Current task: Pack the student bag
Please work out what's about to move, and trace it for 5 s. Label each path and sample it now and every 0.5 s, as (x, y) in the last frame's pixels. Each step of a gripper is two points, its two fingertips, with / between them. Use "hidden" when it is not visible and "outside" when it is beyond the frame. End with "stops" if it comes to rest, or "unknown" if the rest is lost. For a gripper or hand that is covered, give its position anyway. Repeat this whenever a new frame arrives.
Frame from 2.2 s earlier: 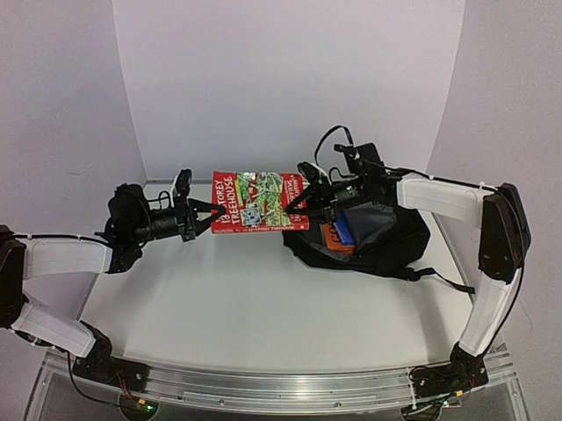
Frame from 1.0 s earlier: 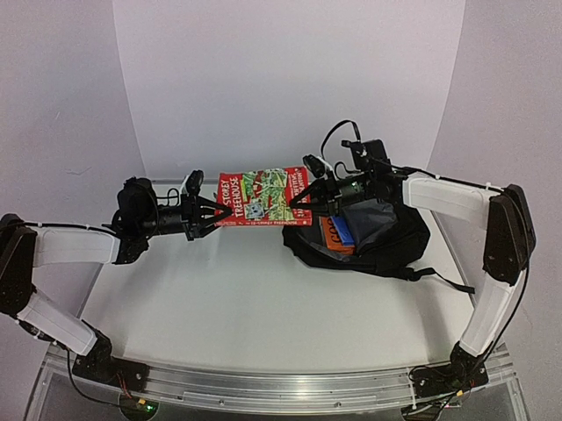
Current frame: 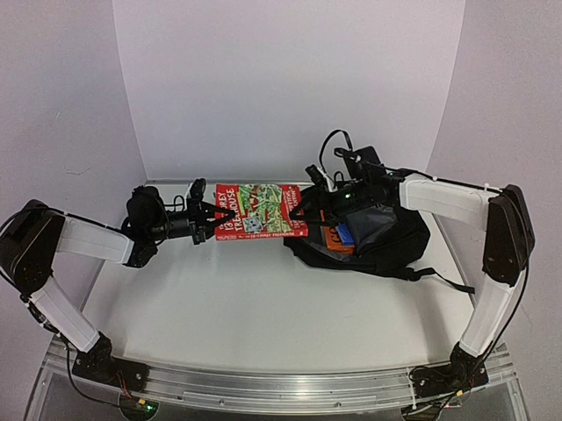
red paperback book: (260, 211) (258, 216) (258, 216) (262, 217) (280, 211) (298, 220) (306, 221) (310, 216) (315, 216) (322, 223) (323, 227)
black backpack: (358, 232) (358, 232) (358, 232) (355, 232) (333, 234) (330, 235) (328, 236) (326, 235) stops
orange book: (343, 229) (343, 229) (343, 229) (339, 229) (313, 236) (310, 240) (307, 243) (304, 243) stops
flat blue case: (344, 225) (344, 225) (344, 225) (340, 225) (321, 233) (317, 238) (314, 240) (311, 241) (309, 241) stops
robot's left gripper: (234, 217)/(234, 214) (232, 220)/(233, 218) (232, 221)/(232, 218) (237, 222)/(237, 219) (258, 216)/(258, 213) (275, 223)/(276, 220) (292, 224)/(293, 221) (282, 213)/(284, 210) (294, 222)/(295, 219) (293, 231)/(305, 220) (287, 229)/(295, 222)
robot's right gripper: (292, 216)/(303, 221) (331, 211)/(348, 206) (348, 220)/(354, 217) (343, 211)/(343, 211) (330, 206)/(330, 206) (326, 206)/(326, 206) (324, 206)/(324, 206) stops

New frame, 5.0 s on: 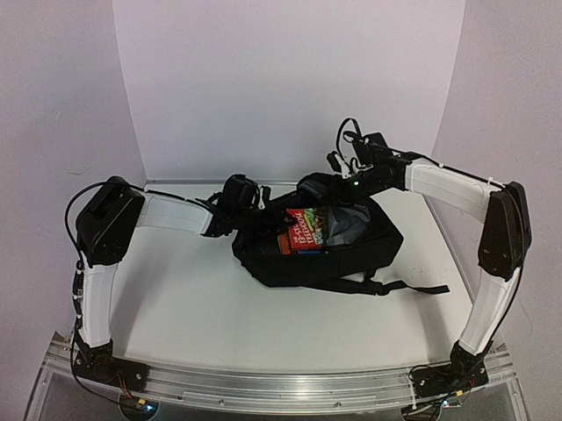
red paperback book: (323, 227) (341, 225) hidden hidden hidden hidden hidden hidden hidden hidden hidden
robot's left gripper: (288, 229)/(296, 223) (312, 225)/(316, 221) (280, 218)/(294, 209) (247, 238)/(267, 230) (243, 246)/(263, 238) (215, 235)/(234, 223) (210, 226)/(229, 215) (255, 222)/(271, 220) (255, 272)/(266, 277) (250, 252)/(265, 259) (232, 242)/(254, 246)
robot's right gripper: (321, 202)/(321, 202) (320, 204)/(320, 204) (317, 189)/(334, 189) (338, 211)/(358, 207) (332, 219)/(332, 219) (270, 228)/(273, 228) (256, 236)/(273, 233) (314, 220)/(332, 219) (346, 245)/(362, 243) stops

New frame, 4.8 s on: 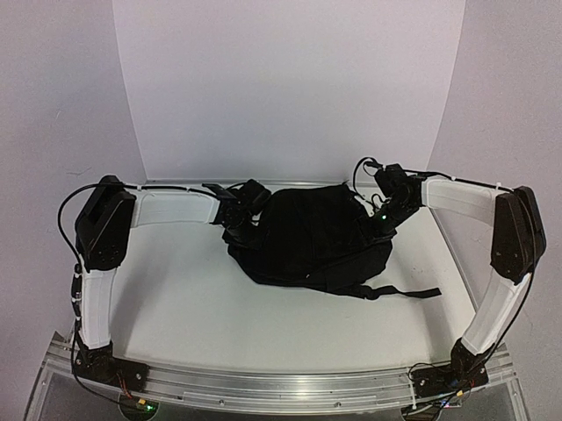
robot's left gripper: (243, 242)/(262, 248) (242, 245)/(252, 246) (247, 228)/(248, 228) (244, 229)/(263, 235) (290, 239)/(302, 244) (309, 257)/(320, 262) (318, 260)/(324, 263) (320, 263)/(320, 263) (309, 257)/(309, 257) (294, 249)/(294, 249) (290, 246)/(290, 246)
robot's right gripper: (347, 246)/(363, 243) (348, 246)/(364, 243) (350, 246)/(366, 242) (350, 245)/(364, 243) (353, 247)/(367, 245) (354, 248)/(368, 245) (355, 248)/(369, 245) (355, 251)/(369, 247) (357, 254)/(371, 250) (334, 254)/(344, 245) (318, 262)/(325, 249)

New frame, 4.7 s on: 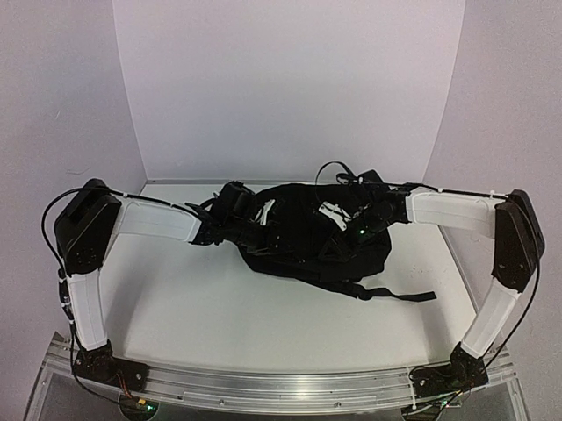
black backpack: (313, 234) (312, 233) (315, 235) (315, 235) (315, 235) (315, 234) (320, 234) (326, 236) (329, 237) (330, 239) (331, 241)
robot's left gripper: (293, 248)/(293, 248) (287, 245)/(287, 245) (277, 235)/(283, 233) (293, 256)/(304, 252) (307, 255)/(316, 252) (305, 253)/(305, 252) (282, 244)/(282, 244) (259, 239)/(259, 239) (268, 241)/(268, 241) (268, 239)/(268, 239) (254, 240)/(254, 239)
robot's right gripper: (321, 257)/(329, 245) (322, 263)/(326, 255) (333, 259)/(333, 259) (332, 259)/(332, 259) (331, 259)/(331, 259) (333, 255)/(334, 255) (335, 247)/(335, 247) (357, 251)/(357, 250) (326, 253)/(336, 237) (286, 263)/(290, 255) (307, 267)/(308, 267)

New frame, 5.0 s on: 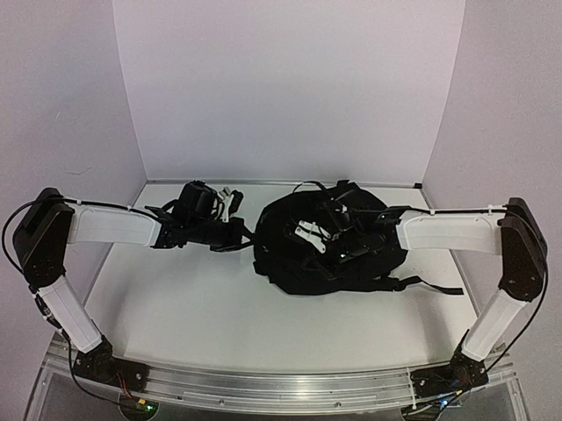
black backpack: (330, 241) (337, 243) (337, 245) (336, 246) (338, 248) (342, 250) (343, 251) (343, 251) (346, 251) (352, 250) (357, 250)
robot's left gripper: (255, 240)/(255, 240) (264, 246)/(265, 246) (283, 249)/(283, 249) (271, 240)/(271, 240) (265, 235)/(265, 235) (283, 241)/(283, 241) (286, 242)/(286, 242) (301, 262)/(302, 262) (278, 238)/(278, 238) (294, 249)/(294, 249) (311, 266)/(311, 266)
robot's right gripper: (305, 265)/(305, 265) (336, 258)/(341, 246) (298, 267)/(306, 250) (295, 269)/(295, 268) (311, 276)/(311, 276) (310, 278)/(318, 260) (296, 278)/(300, 272) (299, 274)/(299, 273) (305, 276)/(305, 275) (325, 278)/(325, 278) (335, 283)/(340, 265)

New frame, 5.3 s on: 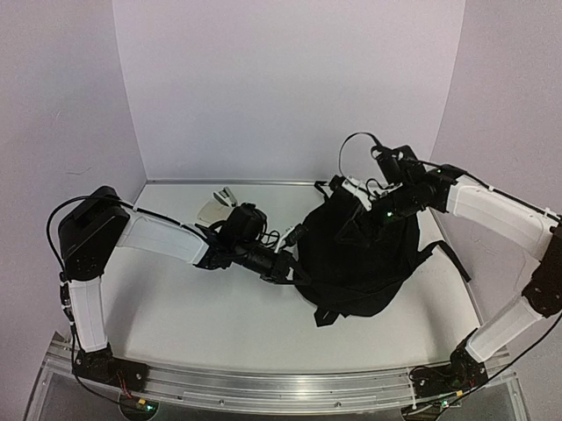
black backpack: (358, 251) (345, 255) (332, 260) (326, 258) (327, 248) (326, 238) (330, 232) (340, 232) (340, 230) (333, 225) (328, 225)
robot's left gripper: (310, 282)/(310, 282) (336, 305)/(336, 305) (346, 302)/(346, 302) (359, 279)/(359, 279) (354, 247)/(354, 247) (348, 248)/(348, 248) (330, 259)/(330, 259) (317, 252)/(317, 252) (301, 248)/(301, 248) (277, 259)/(285, 259) (266, 252)/(285, 247)
robot's right gripper: (336, 241)/(346, 223) (324, 245)/(339, 231) (280, 246)/(291, 236) (366, 200)/(384, 198) (377, 238)/(396, 249) (381, 254)/(381, 254) (400, 251)/(400, 251) (409, 249)/(409, 249) (402, 249)/(405, 251) (388, 214)/(402, 219) (378, 226)/(388, 227)

